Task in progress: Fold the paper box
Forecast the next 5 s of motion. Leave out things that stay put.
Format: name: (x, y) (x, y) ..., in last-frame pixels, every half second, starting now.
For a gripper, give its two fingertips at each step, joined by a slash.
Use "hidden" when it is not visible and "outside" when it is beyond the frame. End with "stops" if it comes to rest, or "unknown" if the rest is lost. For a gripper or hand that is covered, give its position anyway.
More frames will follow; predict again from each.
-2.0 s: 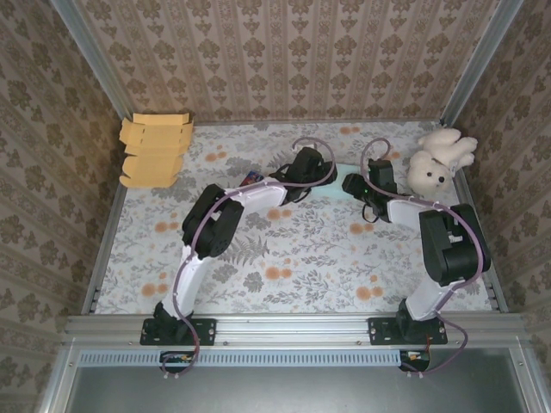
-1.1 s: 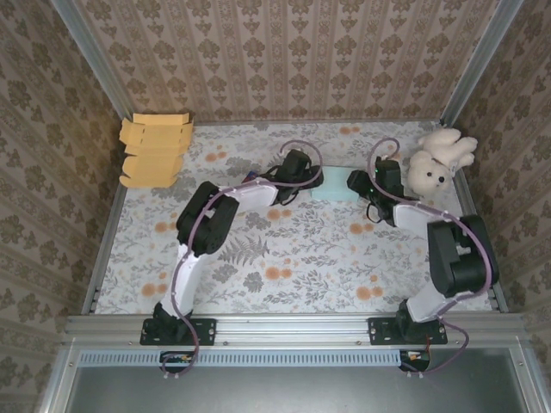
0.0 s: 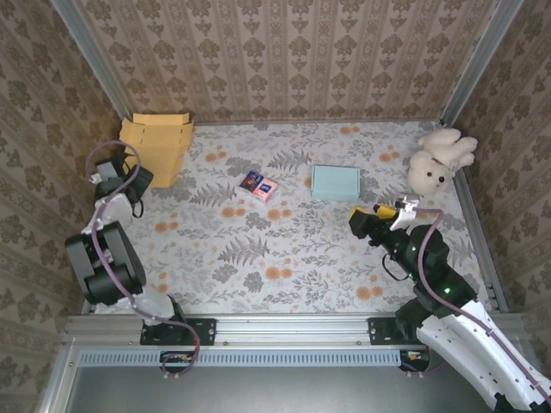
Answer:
yellow paper box: (155, 150) (155, 150) (154, 150) (152, 150) (148, 137) (164, 117) (237, 168) (280, 199) (295, 227) stops
robot's left gripper: (131, 197)/(144, 176) (170, 152)/(193, 150) (168, 164)/(189, 169) (165, 166)/(175, 169) (169, 151)/(169, 151) (184, 163)/(184, 163) (252, 221)/(252, 221) (289, 236)/(289, 236) (292, 222)/(310, 225) (248, 194)/(267, 194) (263, 199)/(271, 199)
robot's right gripper: (353, 207)/(374, 207) (345, 211)/(366, 211) (345, 211)/(366, 211) (343, 212)/(364, 211) (342, 212)/(363, 211) (343, 213)/(363, 213) (353, 223)/(373, 223) (357, 230)/(377, 231) (364, 228)/(385, 231) (344, 226)/(367, 230) (342, 222)/(364, 226)

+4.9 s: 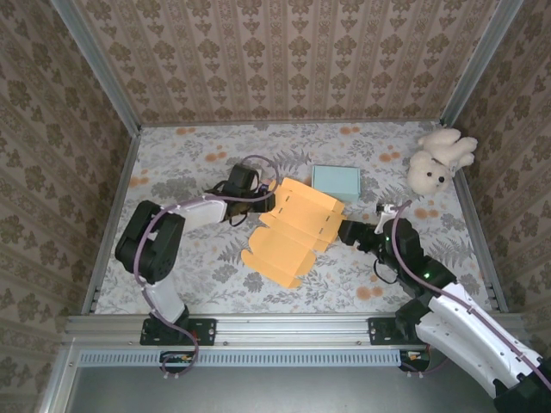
light blue paper box: (336, 182) (342, 170) (342, 170) hidden hidden hidden hidden (342, 170) (342, 170) hidden hidden
robot's left gripper: (259, 200)/(271, 201) (269, 197)/(269, 197) (253, 205)/(253, 206) (240, 211)/(240, 211) (239, 211)/(239, 211) (233, 211)/(246, 215) (258, 215)/(265, 218) (253, 205)/(260, 205) (260, 203)/(266, 202) (268, 203)/(277, 204) (232, 211)/(247, 212)
robot's right gripper: (342, 222)/(365, 225) (336, 219)/(360, 222) (311, 186)/(333, 174) (310, 196)/(314, 181) (312, 196)/(313, 187) (313, 197)/(313, 197) (317, 193)/(317, 193) (321, 201)/(321, 200) (317, 201)/(317, 200) stops

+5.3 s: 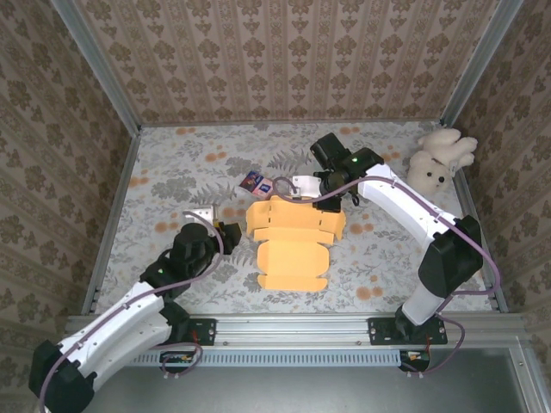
yellow paper box: (294, 239) (294, 238) (294, 237) (294, 236) (294, 234) (294, 235) (296, 238) (301, 234) (305, 228) (306, 230) (309, 232)
robot's left gripper: (223, 223)/(236, 223) (253, 233)/(262, 236) (242, 222)/(249, 222) (245, 226)/(252, 226) (255, 229)/(267, 228) (256, 226)/(271, 226) (226, 219)/(246, 220) (229, 227)/(248, 228) (248, 235)/(268, 239) (267, 237)/(285, 244) (278, 242)/(296, 248)
robot's right gripper: (314, 202)/(314, 202) (316, 202)/(316, 202) (316, 202)/(316, 202) (314, 204)/(314, 204) (314, 205)/(314, 205) (314, 206)/(314, 206) (315, 203)/(316, 203) (320, 202)/(320, 201) (322, 191)/(322, 190) (324, 193)/(324, 192) (327, 195)/(327, 195)

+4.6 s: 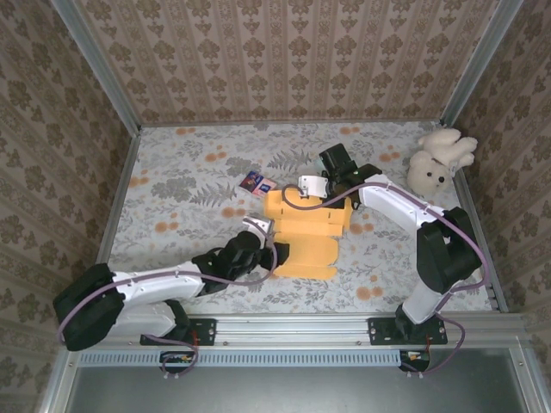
yellow paper box: (307, 231) (309, 233) (310, 233) (308, 231) (305, 232) (308, 243) (309, 249) (310, 248) (310, 244) (306, 243) (303, 242)
robot's left gripper: (268, 237)/(286, 244) (278, 242)/(296, 248) (277, 242)/(294, 246) (267, 234)/(285, 240) (222, 225)/(243, 228) (231, 226)/(248, 229) (238, 227)/(255, 231) (246, 231)/(262, 236) (259, 235)/(272, 241) (264, 233)/(276, 238) (263, 231)/(275, 235)
robot's right gripper: (324, 193)/(324, 192) (327, 195)/(327, 195) (330, 196)/(330, 196) (327, 196)/(327, 195) (323, 195)/(323, 195) (322, 204)/(322, 203) (313, 206)/(313, 206) (311, 206)/(311, 206) (311, 204)/(311, 204) (309, 204)/(309, 203) (305, 208)/(305, 207)

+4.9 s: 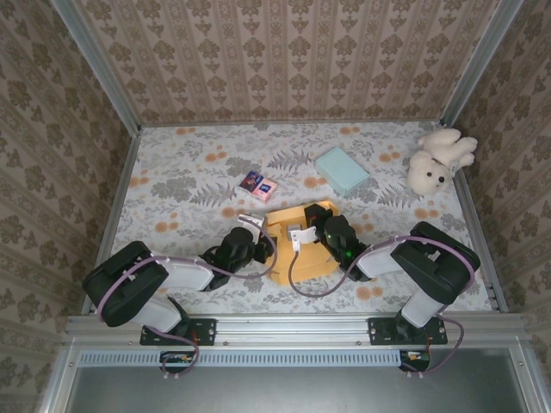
yellow paper box: (303, 242) (301, 241) (300, 241) (298, 241) (296, 240) (294, 239) (293, 240) (293, 240) (288, 238) stops
robot's left gripper: (262, 232)/(273, 236) (264, 230)/(275, 234) (265, 225)/(273, 227) (264, 222)/(267, 222) (260, 220)/(261, 219) (254, 220)/(261, 219) (243, 224)/(260, 223) (254, 224)/(261, 224) (260, 219)/(261, 219) stops
robot's right gripper: (306, 207)/(306, 207) (306, 208)/(306, 208) (306, 208)/(306, 208) (307, 207)/(307, 207) (304, 207)/(304, 206) (303, 206)/(303, 206) (303, 206)/(303, 206) (305, 207)/(305, 206) (304, 213)/(305, 206) (308, 221)/(315, 206) (306, 207)/(322, 197)

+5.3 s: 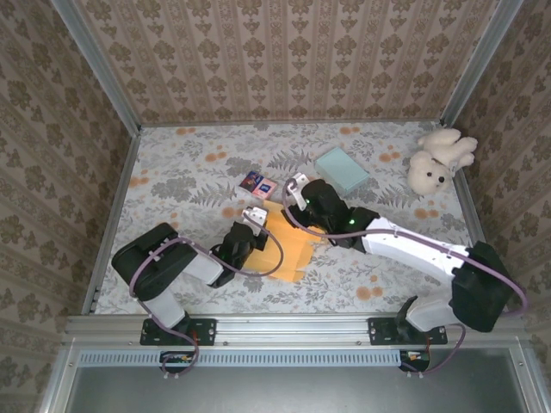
yellow paper box: (283, 240) (287, 239) (286, 231) (283, 227) (290, 239) (291, 245) (287, 246) (279, 246) (279, 244) (284, 241) (292, 234)
robot's left gripper: (261, 217)/(261, 217) (272, 214)/(272, 214) (269, 208)/(269, 208) (265, 204)/(265, 204) (273, 215)/(273, 215) (279, 219)/(279, 219) (277, 218)/(277, 218) (275, 215)/(275, 215) (273, 215)/(273, 215) stops
robot's right gripper: (288, 207)/(302, 195) (283, 210)/(296, 201) (281, 204)/(293, 196) (279, 204)/(290, 197) (290, 196)/(303, 191) (304, 208)/(315, 205) (293, 212)/(301, 209) (288, 213)/(294, 209) (285, 212)/(290, 209) (298, 208)/(307, 204) (315, 200)/(327, 199)

